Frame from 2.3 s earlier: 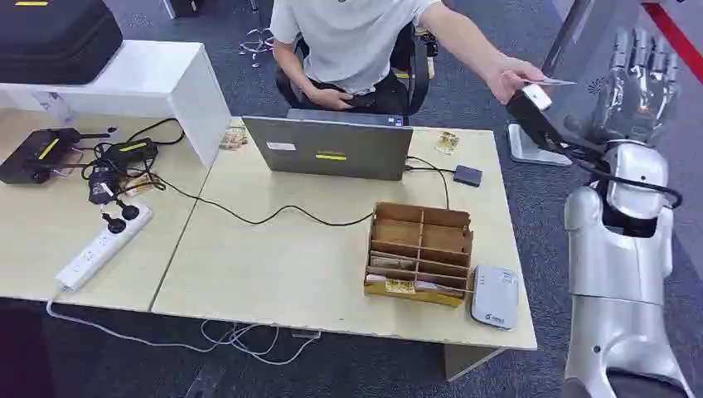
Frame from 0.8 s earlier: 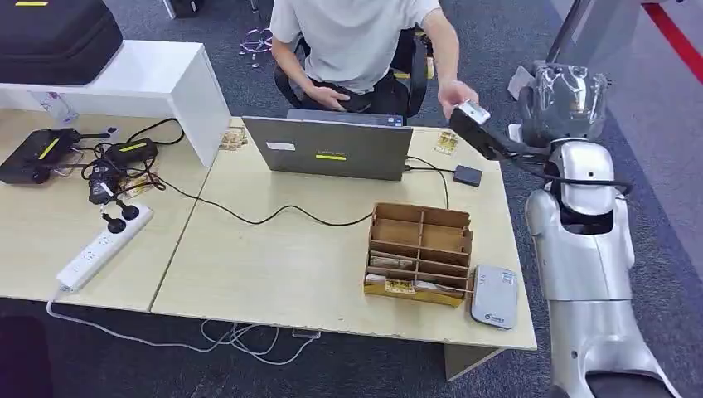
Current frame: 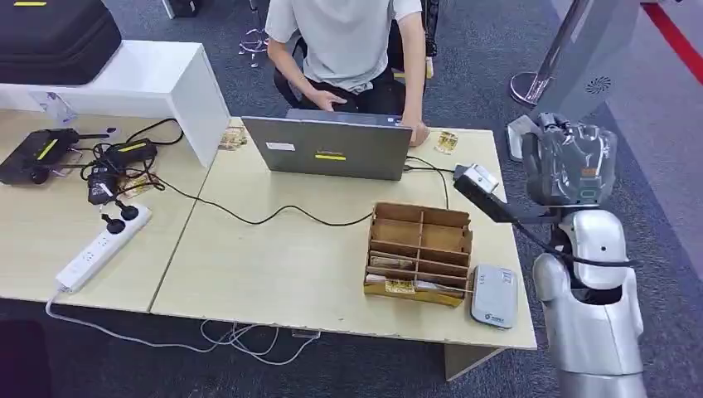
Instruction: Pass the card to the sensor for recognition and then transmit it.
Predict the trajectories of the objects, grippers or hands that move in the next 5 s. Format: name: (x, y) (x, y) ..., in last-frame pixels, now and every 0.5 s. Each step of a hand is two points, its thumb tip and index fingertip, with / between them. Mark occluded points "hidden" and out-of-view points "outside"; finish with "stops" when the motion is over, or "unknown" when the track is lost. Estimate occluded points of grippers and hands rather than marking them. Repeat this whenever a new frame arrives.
white card: (546, 125) (530, 197) (520, 260) (504, 276) (492, 284) (492, 281) (501, 201) (477, 122) (462, 92) (463, 99) (441, 123)
robot hand: (529, 135)/(546, 119) (534, 201)/(547, 187) (523, 264)/(533, 251) (506, 279)/(514, 266) (495, 288)/(502, 275) (494, 285)/(502, 271) (502, 205)/(513, 191) (478, 127)/(489, 109) (463, 98)/(472, 78) (468, 106)/(483, 66) (450, 132)/(466, 67)
human hand on the right: (404, 134)/(413, 145) (406, 134)/(415, 145) (407, 134)/(416, 145) (408, 135)/(416, 146) (408, 135)/(416, 147) (408, 135)/(416, 146) (406, 135)/(415, 146) (415, 109)/(427, 129) (442, 97)/(441, 122) (468, 95)/(458, 112) (438, 110)/(439, 127)

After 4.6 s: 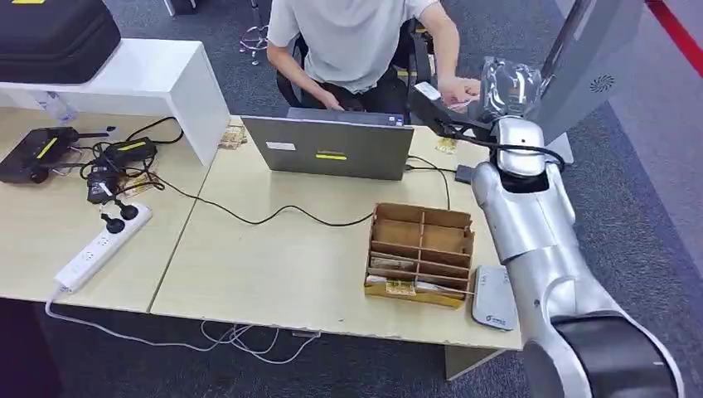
white card: (464, 103) (433, 130) (419, 143) stops
robot hand: (470, 110)/(488, 63) (443, 141)/(459, 69) (422, 198)/(436, 120) (417, 241)/(430, 164) (408, 260)/(413, 187) (391, 280)/(389, 210) (384, 291)/(379, 221) (385, 295)/(380, 226) (386, 297)/(380, 227) stops
human hand on the right: (475, 95)/(462, 108) (425, 115)/(430, 134) (404, 122)/(417, 143) stops

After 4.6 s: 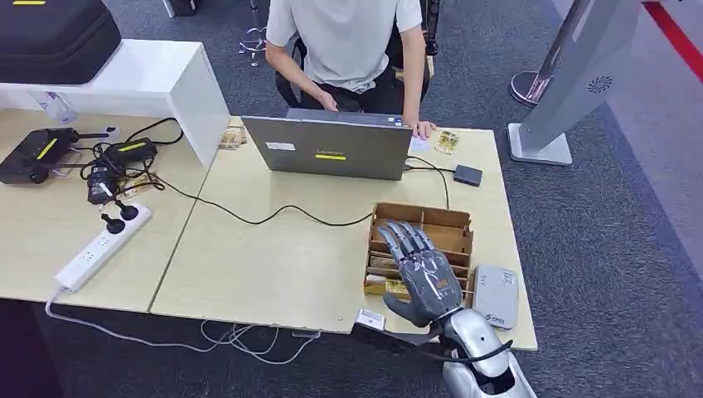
robot hand: (386, 297)/(380, 229) (387, 301)/(382, 233) (388, 305)/(385, 238) (389, 308)/(386, 241) (389, 308)/(386, 241) (397, 305)/(393, 239) (401, 307)/(397, 242) (399, 311)/(395, 245) (398, 315)/(394, 249) (398, 317)/(392, 251) (396, 303)/(395, 268)

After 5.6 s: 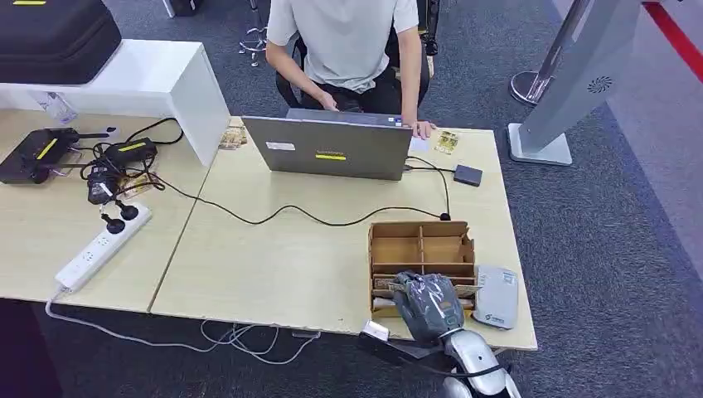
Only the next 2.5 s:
yellow printed card: hidden (411, 235) (453, 136) (507, 33) (497, 54) (444, 139)
robot hand: (398, 295)/(395, 284) (406, 244)/(402, 234) (453, 139)/(455, 121) (514, 44)/(521, 15) (514, 53)/(514, 13) (537, 68)/(552, 9)
human hand on the right: (406, 126)/(417, 137) (406, 126)/(417, 137) (412, 117)/(419, 130) (423, 101)/(423, 117) (489, 46)/(485, 63) (443, 124)/(447, 142)

